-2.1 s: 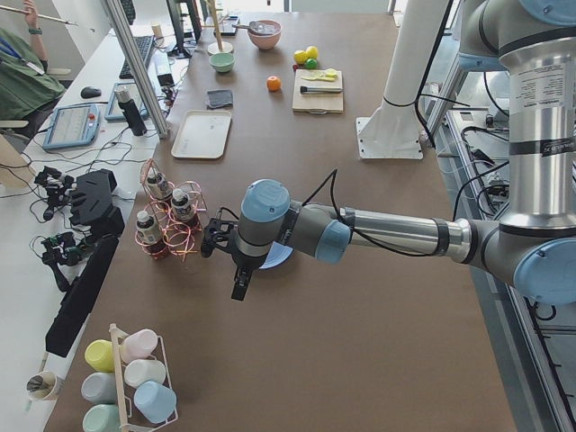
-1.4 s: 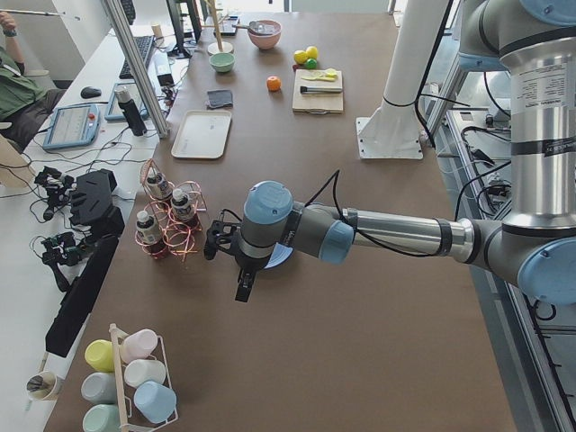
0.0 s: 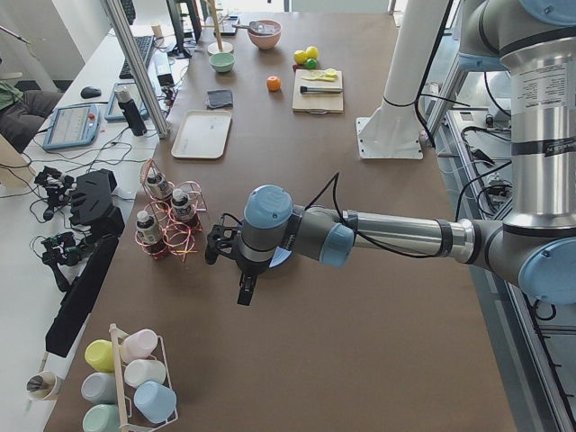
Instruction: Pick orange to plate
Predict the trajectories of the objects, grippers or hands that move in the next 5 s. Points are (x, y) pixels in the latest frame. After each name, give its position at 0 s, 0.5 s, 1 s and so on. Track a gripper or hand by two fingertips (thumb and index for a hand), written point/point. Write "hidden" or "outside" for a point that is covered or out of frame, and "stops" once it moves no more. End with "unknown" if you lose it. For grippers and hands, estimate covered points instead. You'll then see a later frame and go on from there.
reacher stick with green handle: (3, 29) hidden hidden (3, 8) (5, 14) (7, 21) (9, 27) (34, 58) (55, 87) (51, 95) (48, 103)
human hand on the right: outside outside outside outside outside outside (8, 31)/(13, 30) (40, 52)/(45, 55) (65, 73)/(71, 79) (60, 82)/(65, 87) (54, 90)/(59, 95)
robot's left gripper: (243, 300)/(250, 268) (243, 302)/(250, 271) (243, 303)/(250, 271) (243, 302)/(250, 270) (241, 298)/(248, 267) (241, 300)/(249, 268) (238, 299)/(246, 268) (235, 306)/(245, 275) (243, 284)/(252, 254) (252, 275)/(255, 247) (249, 281)/(254, 255)
robot's right gripper: (269, 3)/outside (270, 3)/outside (270, 3)/outside (270, 3)/outside (270, 3)/outside (271, 3)/outside (271, 4)/outside (273, 3)/outside (272, 4)/outside (268, 8)/(269, 2) (265, 19)/(267, 13)

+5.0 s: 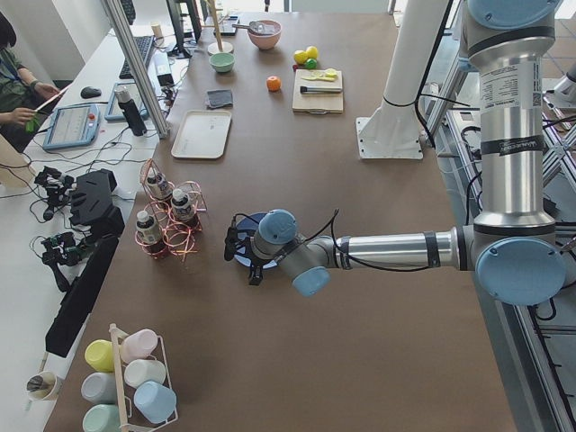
blue plate: (262, 240) (262, 240) (262, 240) (264, 240) (266, 240) (267, 231) (267, 214) (262, 184) (258, 153) (266, 135) (279, 124)
human hand on the left: (32, 111)/(37, 115) (41, 107)/(47, 111) (47, 105)/(53, 109) (46, 104)/(52, 108) (45, 104)/(52, 108) (45, 102)/(51, 106) (45, 99)/(51, 104) (45, 102)/(52, 106) (46, 104)/(52, 108) (44, 101)/(50, 106) (41, 94)/(47, 101)
robot's left gripper: (249, 281)/(254, 255) (255, 282)/(259, 257) (257, 277)/(260, 261) (259, 273)/(261, 263) (260, 272)/(262, 265) (261, 267)/(261, 266) (258, 245)/(259, 244) (257, 217)/(257, 216) (263, 178)/(263, 177) (274, 149)/(274, 149) (288, 142)/(288, 142)
robot's right gripper: (265, 19)/(267, 13) (264, 26)/(266, 21) (265, 30)/(266, 25) (265, 31)/(267, 26) (266, 32)/(267, 27) (266, 37)/(268, 32) (265, 41)/(267, 36) (263, 53)/(265, 47) (261, 68)/(264, 61) (263, 73)/(266, 65) (266, 75)/(269, 67)

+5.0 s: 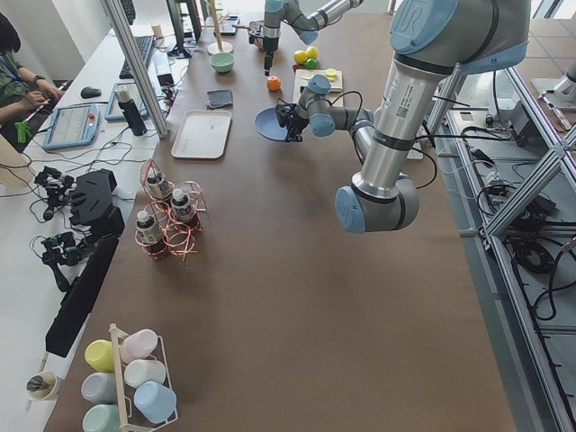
orange: (274, 84) (274, 84) (274, 84) (273, 83) (271, 82) (270, 81) hidden hidden hidden (286, 127) (285, 128)
human hand on the right: (56, 90)/(59, 96) (54, 89)/(58, 96) (53, 88)/(56, 95) (51, 87)/(54, 94) (49, 87)/(53, 94) (48, 87)/(51, 94) (50, 87)/(53, 93) (51, 87)/(55, 93) (50, 84)/(52, 91) stops
robot's left gripper: (287, 142)/(287, 142) (293, 145)/(293, 144) (294, 150)/(290, 134) (293, 147)/(288, 130) (290, 146)/(286, 129) (274, 155)/(273, 137) (258, 167)/(259, 149) (241, 191)/(244, 173) (230, 219)/(236, 199) (229, 225)/(236, 205) (230, 223)/(237, 203)
robot's right gripper: (266, 75)/(269, 67) (268, 78)/(271, 70) (271, 84)/(273, 75) (272, 87)/(274, 77) (271, 86)/(273, 78) (268, 85)/(270, 78) (273, 102)/(275, 94) (280, 120)/(282, 111) (283, 131)/(284, 121) stops

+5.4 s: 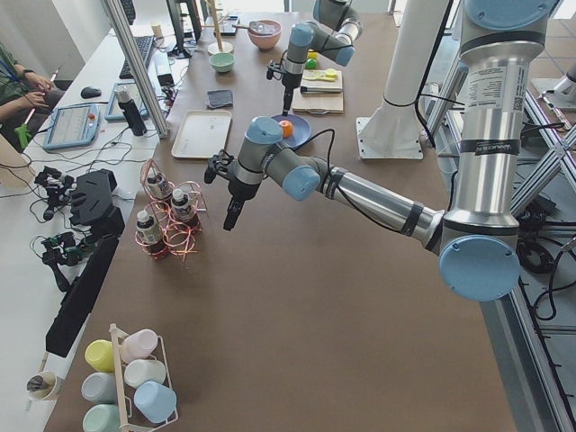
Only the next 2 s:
robot's left gripper: (227, 228)/(235, 207) (227, 270)/(239, 244) (244, 301)/(255, 271) (250, 313)/(259, 283) (256, 317)/(265, 286)
robot's right gripper: (283, 116)/(284, 105) (277, 74)/(277, 63) (271, 30)/(270, 21) (280, 13)/(279, 6) (282, 10)/(281, 3)

